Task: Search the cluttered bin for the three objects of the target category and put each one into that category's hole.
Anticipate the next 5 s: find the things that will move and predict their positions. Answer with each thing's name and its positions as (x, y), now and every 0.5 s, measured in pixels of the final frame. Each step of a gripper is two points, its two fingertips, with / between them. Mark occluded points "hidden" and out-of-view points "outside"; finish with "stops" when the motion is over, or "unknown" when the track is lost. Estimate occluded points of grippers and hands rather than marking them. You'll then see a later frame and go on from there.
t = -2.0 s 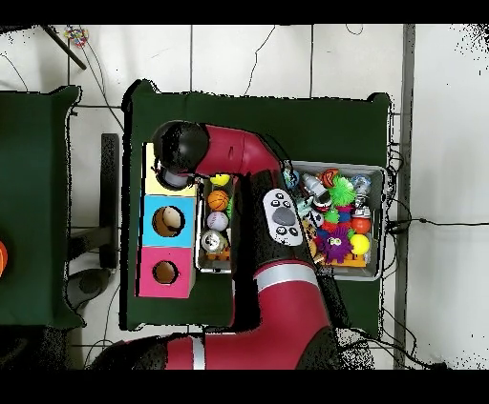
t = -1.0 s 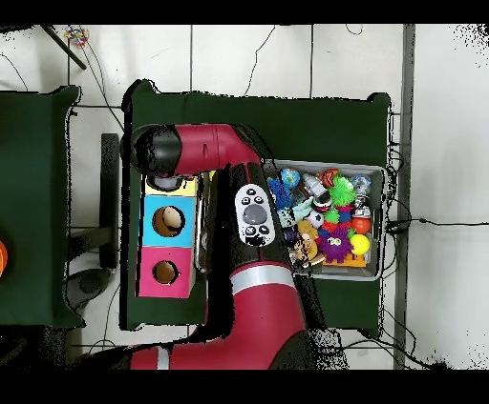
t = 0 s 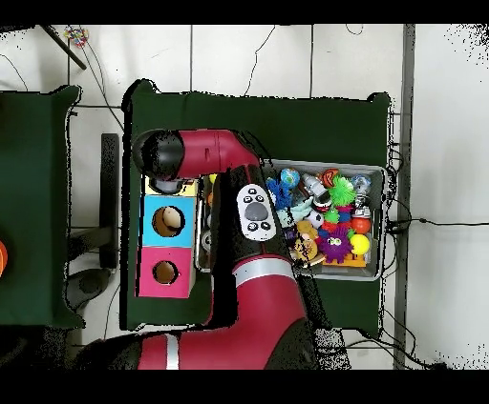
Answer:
magenta plastic bowl: hidden hidden hidden hidden (2, 102) (0, 124) hidden hidden hidden hidden hidden
gripper: (180, 176)/(180, 176) (174, 177)/(174, 177) (173, 177)/(173, 177) (172, 177)/(172, 177) (166, 171)/(166, 171) (157, 163)/(157, 163) (158, 155)/(158, 155) (165, 153)/(165, 153) (167, 153)/(167, 153) (168, 157)/(168, 157) (169, 159)/(169, 159)

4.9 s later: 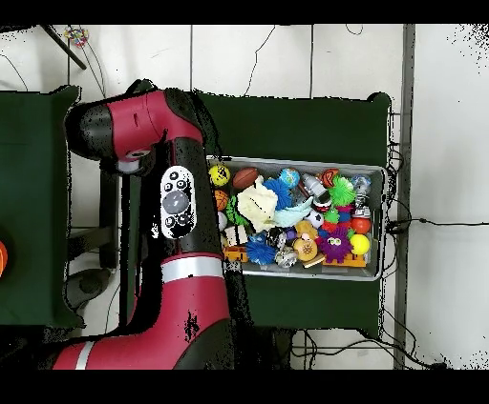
gripper: (169, 159)/(169, 159) (169, 159)/(169, 159) (169, 159)/(169, 159) (174, 174)/(174, 174) (178, 183)/(178, 183) (178, 183)/(178, 183) (178, 179)/(178, 179) (176, 169)/(176, 169) (175, 161)/(175, 161) stops

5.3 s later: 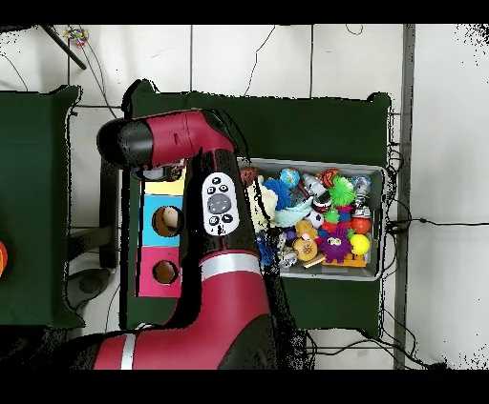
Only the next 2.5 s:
gripper: (177, 160)/(177, 160) (179, 161)/(179, 161) (180, 163)/(180, 163) (184, 155)/(184, 155) (212, 149)/(212, 149) (248, 146)/(248, 146)

